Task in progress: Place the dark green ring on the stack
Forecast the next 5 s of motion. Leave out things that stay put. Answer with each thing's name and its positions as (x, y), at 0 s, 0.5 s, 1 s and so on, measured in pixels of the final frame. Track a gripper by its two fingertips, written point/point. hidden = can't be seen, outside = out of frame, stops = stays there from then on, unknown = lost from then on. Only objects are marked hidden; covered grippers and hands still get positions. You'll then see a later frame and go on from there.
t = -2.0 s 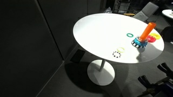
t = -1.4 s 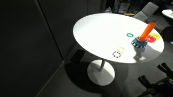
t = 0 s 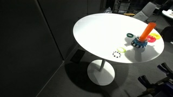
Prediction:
gripper: (165, 11)/(155, 14) (159, 14)/(148, 16) (155, 17)/(144, 19) (153, 21)/(142, 23) (153, 21)/(141, 23) (149, 21)/(139, 23) (144, 26)/(134, 27) (140, 29)/(130, 30) (138, 31)/(129, 33) (137, 31)/(128, 33) (136, 31)/(127, 33)

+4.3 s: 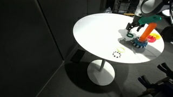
dark green ring: (130, 35) (130, 35) (130, 35) (130, 35) (130, 35) (130, 35) (131, 35) (133, 35) (133, 34) (134, 31) (137, 27)
gripper: (137, 31)/(128, 33) (136, 31)/(127, 32) (136, 32)/(127, 34) (135, 32)/(127, 34) (135, 33)/(127, 35) (136, 34)/(127, 36) (134, 34)/(128, 35) (132, 35)/(129, 35) (131, 34)/(130, 34) (131, 32)/(130, 32) (133, 26)/(132, 26)

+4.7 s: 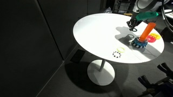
dark green ring: (134, 30) (138, 25) (142, 21) (146, 17) (152, 16) (156, 18) (156, 20) (155, 22) (154, 23) stops
gripper: (132, 30)/(131, 30) (134, 24)/(133, 24) (138, 20)/(137, 20) (144, 17)/(143, 17) (151, 17)/(149, 17) (155, 19)/(153, 20) (154, 22)/(153, 23) (154, 24)/(153, 25) (153, 24)/(152, 24) stops

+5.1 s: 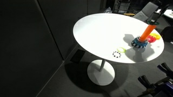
gripper: (152, 24)/(151, 25) (153, 25)/(152, 25) (155, 23)/(151, 26) (157, 21)/(150, 26) (157, 21)/(150, 26) (157, 21)/(150, 26) (157, 21)/(150, 26) (156, 22)/(150, 27) (155, 22)/(149, 27) (155, 23)/(149, 28) (155, 24)/(149, 29)

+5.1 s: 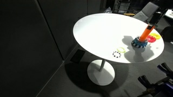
gripper: (155, 24)/(149, 29) (155, 24)/(149, 29) (155, 24)/(149, 30) (155, 25)/(149, 31) (154, 25)/(148, 31) (153, 26)/(147, 31) (152, 25)/(146, 31) (151, 24)/(143, 29) (148, 22)/(140, 27) (148, 21)/(139, 25) (147, 21)/(139, 25)

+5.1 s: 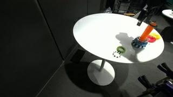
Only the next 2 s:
dark green ring: (153, 25) (147, 33) (143, 38) stops
gripper: (147, 21)/(139, 25) (146, 22)/(138, 26) (147, 21)/(139, 25) (151, 20)/(142, 24) (161, 15)/(151, 20)

